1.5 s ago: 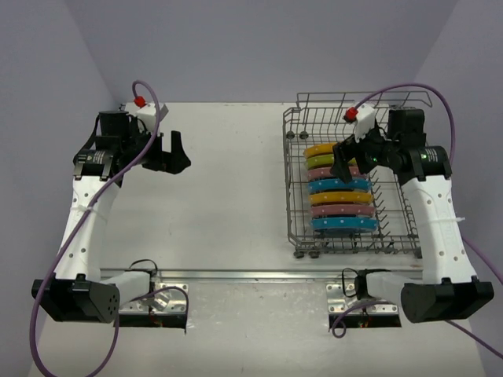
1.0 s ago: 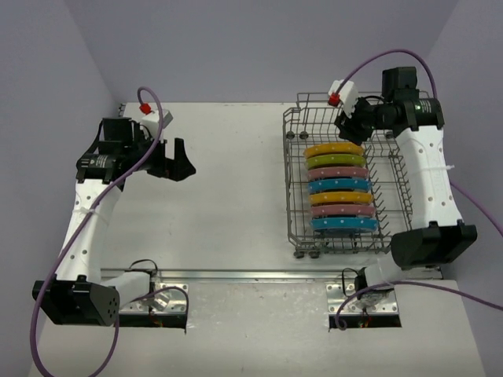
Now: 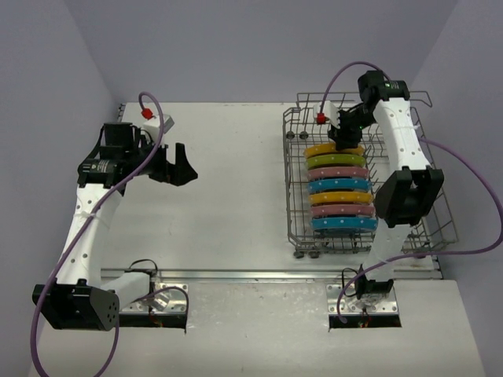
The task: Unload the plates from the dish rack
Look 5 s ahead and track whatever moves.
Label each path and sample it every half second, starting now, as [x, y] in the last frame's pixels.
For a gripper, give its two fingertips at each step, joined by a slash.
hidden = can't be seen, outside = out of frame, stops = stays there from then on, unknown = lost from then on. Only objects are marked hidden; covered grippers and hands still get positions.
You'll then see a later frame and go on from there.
yellow dotted plate: [332, 152] [333, 152] [334, 151] [334, 141] [331, 120] [283, 118] [225, 142] [206, 156] [192, 151] [187, 159] [189, 156]
robot's left gripper: [176, 167]/[197, 176] [173, 167]/[195, 175] [174, 167]/[195, 175] [174, 166]/[195, 174] [175, 166]/[196, 174] [176, 137]/[195, 143] [191, 134]/[203, 137] [195, 150]/[195, 150] [179, 145]/[179, 144] [174, 152]/[175, 151] [178, 156]/[180, 154]
robot's right gripper: [337, 148]/[337, 139] [336, 157]/[335, 149] [335, 157]/[335, 152] [337, 148]/[336, 143] [339, 131]/[339, 125] [295, 133]/[295, 127] [235, 149]/[233, 146] [214, 164]/[212, 162] [225, 152]/[216, 140] [251, 134]/[248, 113] [276, 129]/[278, 103]

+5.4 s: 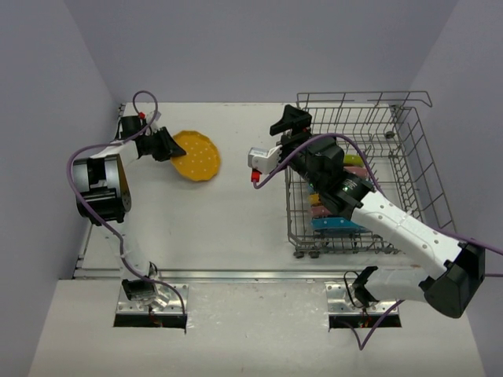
yellow dotted plate: [195, 156] [194, 160] [195, 166] stops
robot's left gripper: [183, 156]/[186, 155] [180, 164]/[185, 162] [179, 172]/[189, 169] [146, 165]/[166, 164] [174, 141]/[194, 151] [176, 150]/[196, 161] [178, 152]/[197, 162] stops
robot's right gripper: [282, 135]/[286, 107] [284, 136]/[289, 108] [286, 138]/[292, 109] [311, 132]/[318, 99] [349, 123]/[353, 107] [340, 149]/[342, 135] [338, 155]/[339, 141] [341, 137]/[343, 120] [343, 157]/[344, 141] [341, 166]/[341, 151] [336, 167]/[336, 163]

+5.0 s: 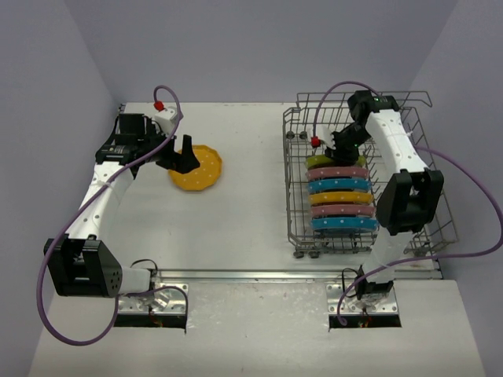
green dotted plate: [335, 164] [332, 158] [328, 130] [293, 135] [238, 148] [216, 159] [215, 165] [191, 161] [184, 160] [193, 162] [198, 164]
robot's left gripper: [180, 155]/[200, 165] [181, 155]/[200, 165] [180, 155]/[201, 163] [182, 130]/[202, 136] [185, 140]/[197, 143] [191, 152]/[197, 153] [196, 161]/[197, 161] [171, 157]/[172, 156] [164, 159]/[166, 157] [178, 160]/[179, 159] [163, 162]/[175, 158]
robot's right gripper: [336, 167]/[336, 163] [334, 160]/[333, 156] [334, 135]/[334, 129] [304, 151]/[304, 146] [248, 159]/[246, 156] [228, 177]/[225, 175] [230, 179]/[226, 175] [238, 169]/[227, 155] [259, 143]/[256, 118] [296, 135]/[305, 105] [311, 139]/[323, 109]

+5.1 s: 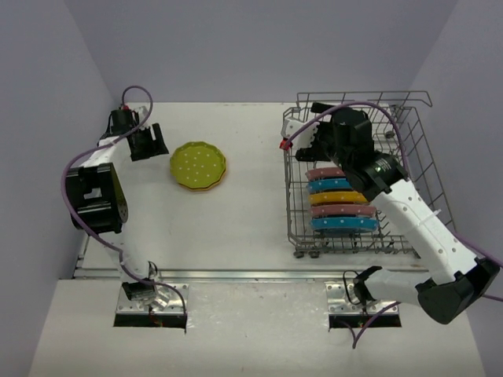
pink dotted plate: [336, 175] [336, 175] [336, 175] [336, 175] [336, 175] [336, 175] [334, 166] [331, 151] [309, 135] [265, 142] [226, 168]
robot's left gripper: [153, 156]/[169, 153] [148, 120]/[175, 130] [160, 136]/[185, 147] [162, 137]/[187, 148] [162, 138]/[187, 149] [163, 139]/[188, 150] [163, 140]/[188, 150] [163, 140]/[189, 148] [181, 130]/[202, 138] [196, 139]/[209, 146] [203, 149]/[210, 153]
robot's right gripper: [317, 137]/[329, 106] [346, 132]/[349, 115] [339, 158]/[340, 143] [342, 176]/[342, 161] [344, 179]/[344, 165] [337, 182]/[336, 172] [331, 169]/[331, 165] [334, 140]/[334, 134] [305, 168]/[305, 162] [261, 164]/[260, 160] [232, 183]/[230, 181]

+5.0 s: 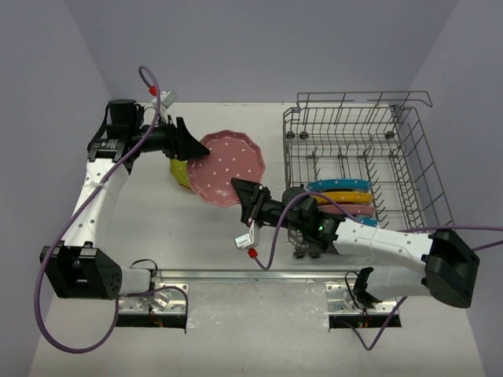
pink dotted plate: [226, 168] [223, 173] [204, 162] [195, 159] stops
blue dotted plate: [338, 188] [338, 188] [338, 188] [338, 188] [338, 188] [338, 188] [338, 188] [338, 188] [338, 186] [329, 177] [325, 137]
robot's left gripper: [202, 147]/[210, 151] [209, 163]/[211, 164] [186, 150]/[187, 150] [178, 156]/[180, 155] [168, 156]/[181, 152] [145, 135]/[172, 139] [156, 136]/[182, 144] [157, 138]/[183, 146] [158, 139]/[184, 148] [158, 140]/[184, 148] [167, 134]/[191, 140]
robot's right gripper: [233, 184]/[231, 181] [235, 188]/[230, 183] [262, 171]/[258, 152] [309, 151]/[322, 123] [325, 176]/[337, 146] [338, 152]/[342, 135] [338, 179]/[338, 168] [340, 191]/[338, 180] [337, 189]/[337, 185] [330, 177]/[330, 172] [334, 146]/[335, 139]

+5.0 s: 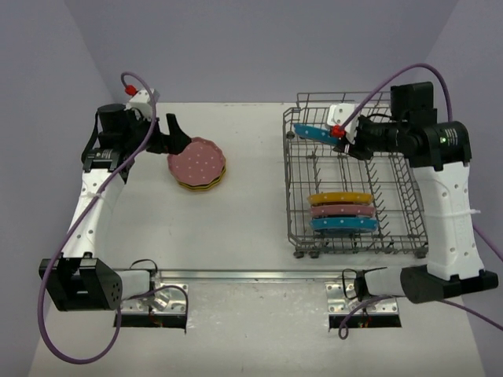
blue dotted plate: [325, 137] [278, 137] [225, 156] [218, 160] [196, 151] [189, 159] [196, 159] stops
robot's left gripper: [167, 134]/[191, 140] [198, 135]/[207, 139] [201, 146]/[207, 148] [199, 151]/[200, 151] [177, 145]/[178, 145] [169, 155]/[171, 154] [168, 154]/[178, 150] [133, 116]/[158, 117] [147, 126]/[173, 130] [149, 128]/[175, 132] [150, 129]/[175, 133]
robot's right gripper: [334, 146]/[335, 139] [280, 153]/[280, 147] [235, 177]/[233, 175] [234, 178]/[230, 174] [267, 157]/[263, 134] [308, 158]/[315, 127] [324, 164]/[333, 132] [338, 164]/[342, 145] [339, 190]/[339, 175] [340, 199]/[339, 184] [341, 206]/[340, 201]

